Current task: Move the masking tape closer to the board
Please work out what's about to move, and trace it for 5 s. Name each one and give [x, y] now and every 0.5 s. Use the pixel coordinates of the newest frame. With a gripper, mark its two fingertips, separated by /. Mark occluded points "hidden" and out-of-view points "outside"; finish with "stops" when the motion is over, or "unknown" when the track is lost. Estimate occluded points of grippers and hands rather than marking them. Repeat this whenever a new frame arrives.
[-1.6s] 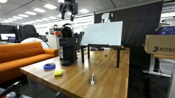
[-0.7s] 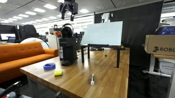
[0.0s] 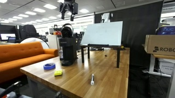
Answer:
gripper: [72, 21]/[63, 20] [72, 21]/[63, 20] [70, 23]/[61, 21] [63, 30]/[54, 28] [58, 39]/[49, 37] [55, 48]/[46, 46] [55, 55]/[45, 53] [54, 60]/[45, 58] [56, 63]/[48, 61] [54, 64]/[46, 62] [55, 64]/[47, 63]

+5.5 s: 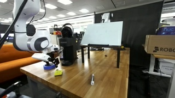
blue masking tape roll: [49, 66] [49, 66] [47, 64] [44, 51] [42, 40] [53, 31] [67, 30] [82, 38] [89, 49] [92, 55] [92, 58]
gripper: [57, 67]/[49, 65] [56, 67]/[51, 66] [52, 65]/[51, 65] [49, 52]/[48, 52] [48, 41]/[46, 41] [61, 33]/[59, 33] [75, 30]/[73, 31] [90, 39]/[88, 40] [98, 51]/[96, 51] [101, 57]/[98, 57] [101, 60]/[99, 60]

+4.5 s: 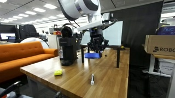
blue masking tape roll: [92, 56] [92, 58] [91, 60] [90, 63] [93, 65] [94, 66] [95, 66] [96, 66] stops
gripper: [101, 57]/[99, 57] [101, 60]/[99, 60] [96, 64]/[95, 64] [95, 64]/[94, 63] [98, 66]/[96, 65] [98, 67]/[96, 67] [98, 67]/[97, 67] [100, 67]/[98, 66] [99, 65]/[94, 64] [98, 58]/[92, 56] [89, 56]/[83, 53]

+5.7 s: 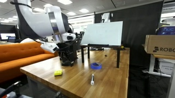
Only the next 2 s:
gripper: [71, 65]/[64, 62] [77, 65]/[69, 62] [83, 57]/[75, 55] [92, 35]/[84, 33] [97, 9]/[88, 9]

